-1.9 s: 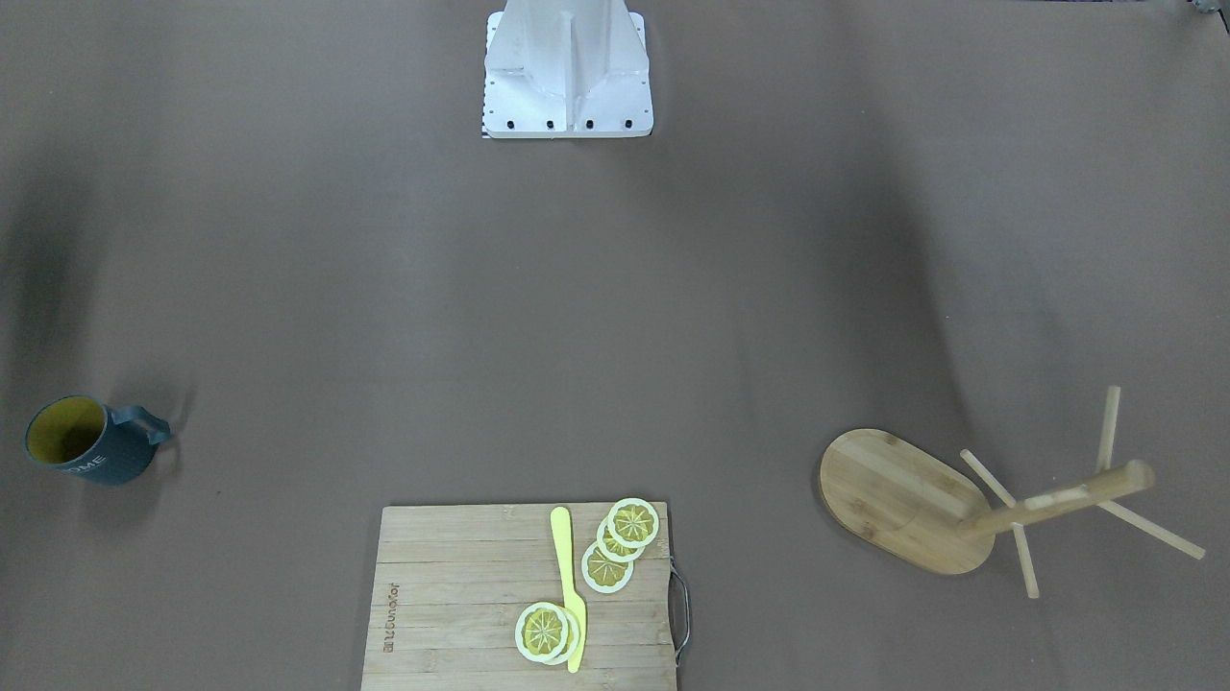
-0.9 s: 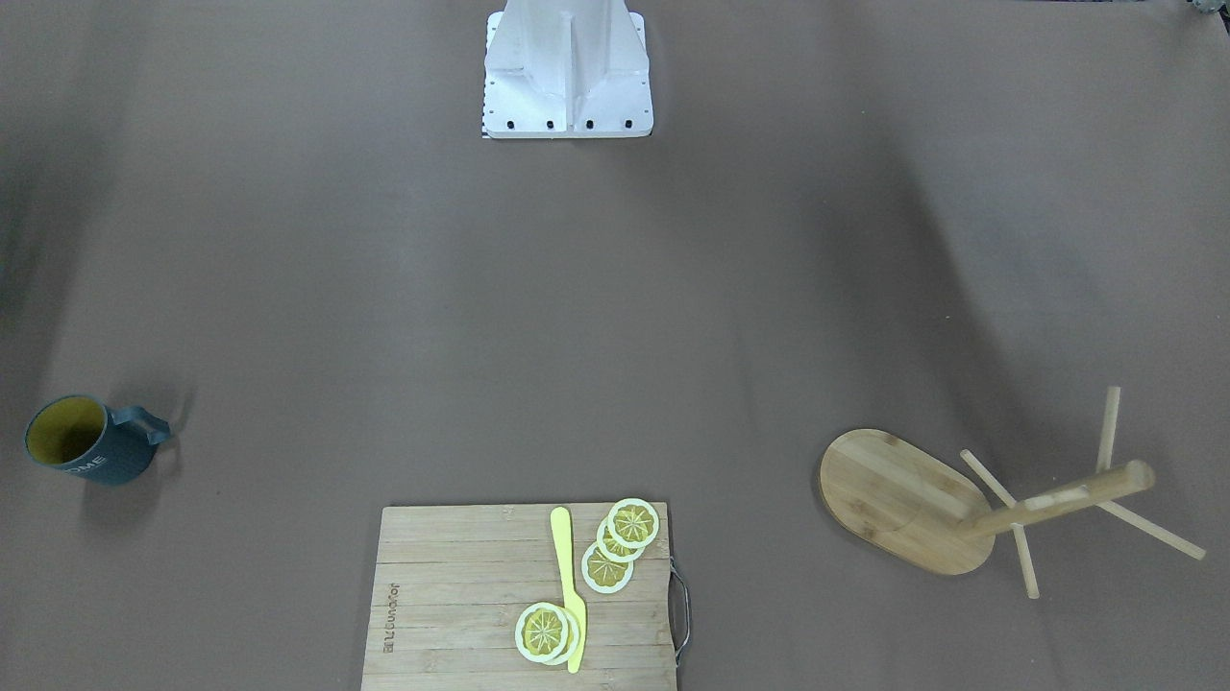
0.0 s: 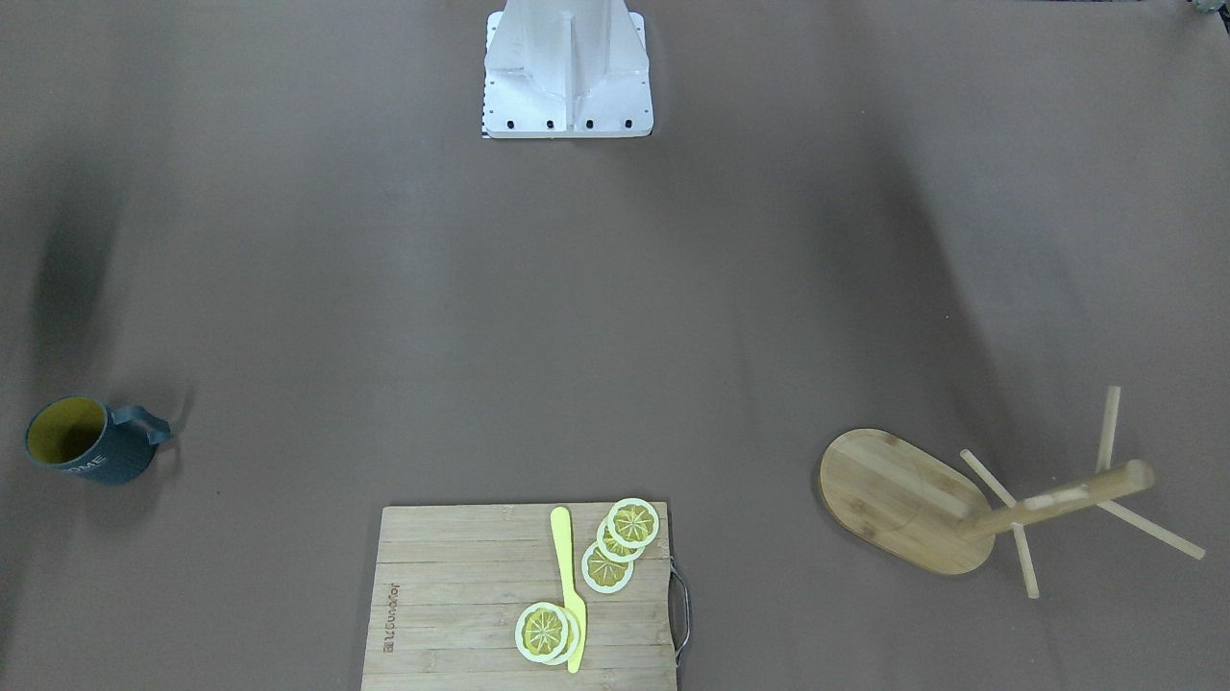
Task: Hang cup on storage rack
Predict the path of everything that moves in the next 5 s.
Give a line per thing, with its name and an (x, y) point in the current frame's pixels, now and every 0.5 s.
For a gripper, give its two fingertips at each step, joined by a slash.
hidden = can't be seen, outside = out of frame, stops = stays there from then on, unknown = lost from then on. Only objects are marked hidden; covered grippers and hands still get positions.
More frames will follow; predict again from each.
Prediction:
blue cup with yellow interior: (96, 440) (96, 440) (102, 438) (162, 423) (338, 367) (514, 310) (593, 287) (602, 289) (611, 291) stops
robot's left gripper: outside outside outside outside outside outside outside (1228, 331)/(1169, 324) (979, 339)/(915, 315) (815, 331)/(756, 288) (737, 315)/(699, 261)
robot's right gripper: outside (72, 425)/outside (75, 441)/(32, 445) (117, 423)/(114, 423) (348, 357)/(345, 358) (530, 290)/(527, 290) (586, 267)/(559, 271) (560, 266)/(492, 276) (392, 319)/(323, 322) (185, 357)/(111, 360) (68, 381)/outside

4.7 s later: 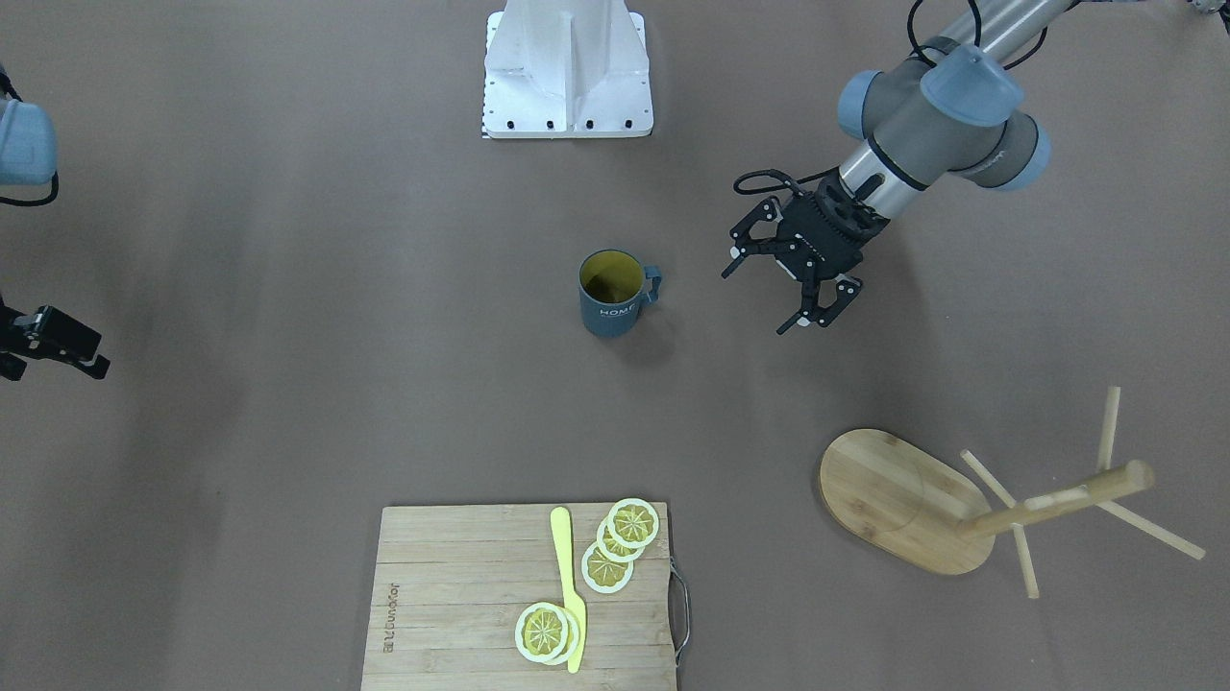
blue cup with yellow interior: (615, 292) (615, 292) (615, 292) (617, 292) (624, 293) (642, 308) (737, 366) (844, 425) (906, 457) (968, 490) (998, 503)
robot's left gripper: (774, 328)/(727, 280) (707, 300)/(676, 246) (669, 302)/(641, 252) (661, 305)/(636, 261) (655, 301)/(640, 276) (656, 293)/(648, 282) (727, 341)/(716, 330) (804, 381)/(798, 374) (851, 405)/(858, 405) (926, 444)/(945, 448) (960, 449)/(981, 453)
robot's right gripper: (109, 370)/(32, 372) (51, 383)/outside (43, 385)/outside (42, 387)/outside (41, 386)/outside (40, 386)/outside (36, 388)/outside stops

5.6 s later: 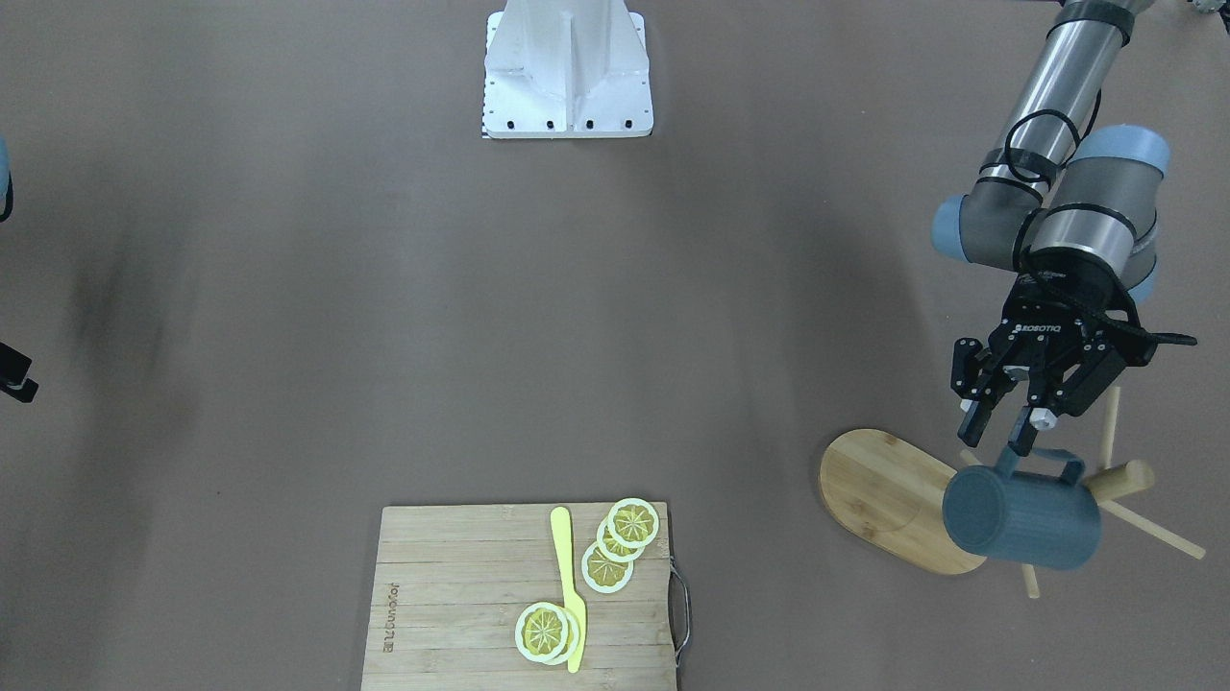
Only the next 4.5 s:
robot's left gripper: (970, 445)/(1005, 451) (970, 412)/(1055, 423) (1045, 356)/(1094, 348) (1173, 349)/(1149, 329) outside/(1221, 358) outside/(1199, 342) (1193, 276)/(1131, 270) (1189, 242)/(1127, 229) outside/(1170, 216) outside/(1179, 215)
robot's right gripper: (31, 394)/outside (32, 395)/outside (32, 395)/outside (24, 399)/outside (8, 404)/outside outside outside outside outside outside

